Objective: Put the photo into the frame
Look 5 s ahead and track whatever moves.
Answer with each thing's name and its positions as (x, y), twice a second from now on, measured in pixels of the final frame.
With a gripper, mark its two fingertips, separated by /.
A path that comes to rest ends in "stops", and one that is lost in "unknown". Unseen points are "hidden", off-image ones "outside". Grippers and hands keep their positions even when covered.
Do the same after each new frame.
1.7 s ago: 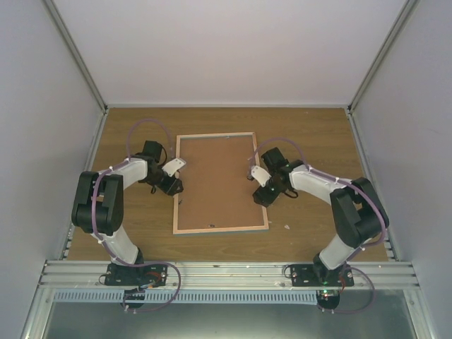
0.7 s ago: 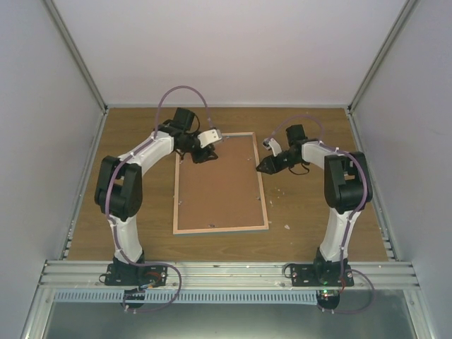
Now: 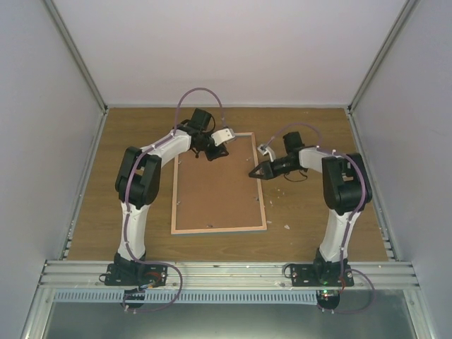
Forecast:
wooden picture frame with brown backing: (217, 184) (211, 186) (206, 187) stops
robot's left gripper: (226, 150)/(228, 155) (230, 150)/(232, 154) (226, 156)/(228, 160) (231, 158)/(232, 162) (238, 167)/(239, 169) (245, 173)/(245, 175) (239, 162)/(240, 164) (240, 164)/(241, 166) (243, 166)/(244, 167) stops

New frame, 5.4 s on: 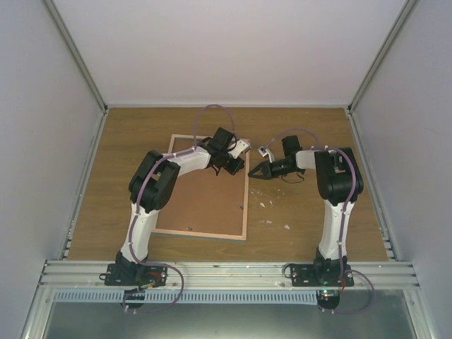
robot's left gripper: (244, 168)/(244, 168) (245, 167)/(245, 167) (240, 148)/(247, 151) (194, 137)/(206, 144) (194, 180)/(199, 190) (190, 214)/(189, 229) (191, 220)/(185, 239) (192, 227)/(186, 239) (191, 231)/(188, 237) (202, 213)/(196, 229) (243, 189)/(234, 208)
robot's right gripper: (248, 175)/(249, 175) (248, 175)/(249, 175) (254, 170)/(255, 170) (256, 165)/(260, 164) (255, 172)/(260, 171) (255, 174)/(260, 173) stops

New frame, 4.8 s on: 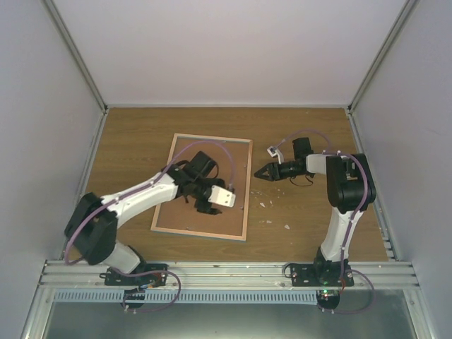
robot's left gripper: (226, 194)/(221, 213) (254, 196)/(241, 214) (255, 200)/(242, 213) (251, 206)/(245, 211) (256, 202)/(244, 210) (254, 204)/(245, 207) (252, 183)/(241, 194) (235, 220)/(231, 233) (236, 232)/(234, 243) (236, 229)/(235, 239) (238, 231)/(238, 234)
robot's right gripper: (255, 175)/(259, 175) (257, 174)/(261, 174) (258, 176)/(260, 176) (258, 176)/(260, 176) (258, 177)/(260, 177) (258, 177)/(260, 177) (265, 167)/(269, 167) (271, 155)/(278, 154) (271, 158)/(278, 158) (271, 160)/(278, 161) (270, 167)/(275, 170)

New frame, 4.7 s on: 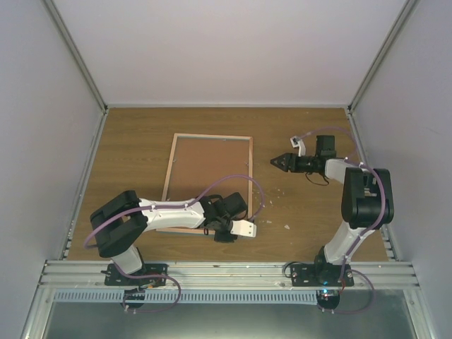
wooden picture frame with brown backing: (208, 186) (212, 183) (215, 180) (216, 177) (217, 174) (228, 150) (240, 123) (226, 119) (222, 135) (221, 145) (219, 147)
robot's left gripper: (236, 232)/(236, 237) (246, 223)/(246, 227) (250, 220)/(250, 223) (250, 219)/(250, 223) (254, 201)/(255, 220) (217, 144)/(232, 169) (167, 120)/(191, 136) (131, 111)/(159, 119) (85, 100)/(115, 101) (109, 125)/(134, 127) (131, 126)/(151, 143)
robot's right gripper: (271, 162)/(278, 163) (265, 170)/(270, 176) (254, 174)/(257, 181) (253, 176)/(254, 179) (254, 170)/(255, 173) (261, 145)/(263, 147) (271, 114)/(275, 113) (260, 108)/(264, 102) (237, 135)/(238, 129) (230, 171)/(231, 166) (224, 160)/(225, 154)

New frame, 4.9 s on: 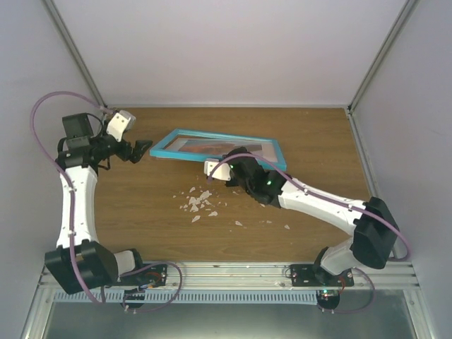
wooden picture frame with brown backing: (219, 149) (218, 139) (223, 138) (243, 176) (237, 189) (227, 200) (226, 202) (220, 193) (215, 190) (213, 189) (213, 192)
robot's left gripper: (130, 126)/(151, 142) (123, 120)/(145, 135) (108, 119)/(132, 127) (129, 139)/(146, 145) (150, 168)/(163, 175) (147, 160)/(158, 164) (148, 181)/(156, 185) (169, 158)/(175, 161) (172, 122)/(184, 130) (203, 123)/(213, 130) (210, 133)/(218, 140)
robot's right gripper: (224, 161)/(225, 155) (227, 135)/(228, 128) (238, 125)/(240, 119) (267, 140)/(268, 141) (274, 168)/(274, 171) (258, 175)/(262, 180) (265, 180)/(271, 179) (259, 188)/(262, 187) (262, 180)/(267, 180) (261, 169)/(266, 170) (258, 166)/(261, 166)

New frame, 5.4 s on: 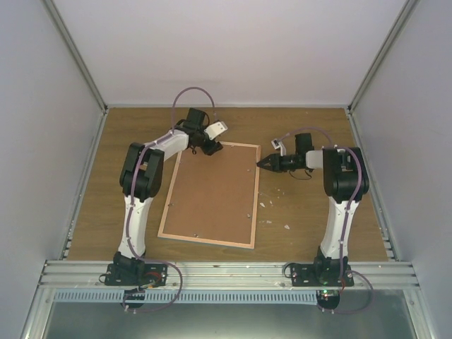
robot's left gripper: (215, 139)/(222, 149) (214, 137)/(223, 149) (225, 135)/(233, 146) (224, 137)/(231, 150) (197, 137)/(207, 146) (181, 142)/(188, 148) (167, 154)/(176, 159) (176, 153)/(185, 159) (161, 150)/(173, 158) (166, 154)/(176, 164) (166, 151)/(175, 161)
robot's right gripper: (257, 165)/(260, 166) (258, 155)/(266, 155) (253, 152)/(262, 151) (250, 150)/(259, 147) (251, 156)/(260, 148) (252, 162)/(260, 156) (252, 161)/(261, 155) (251, 164)/(259, 160) stops

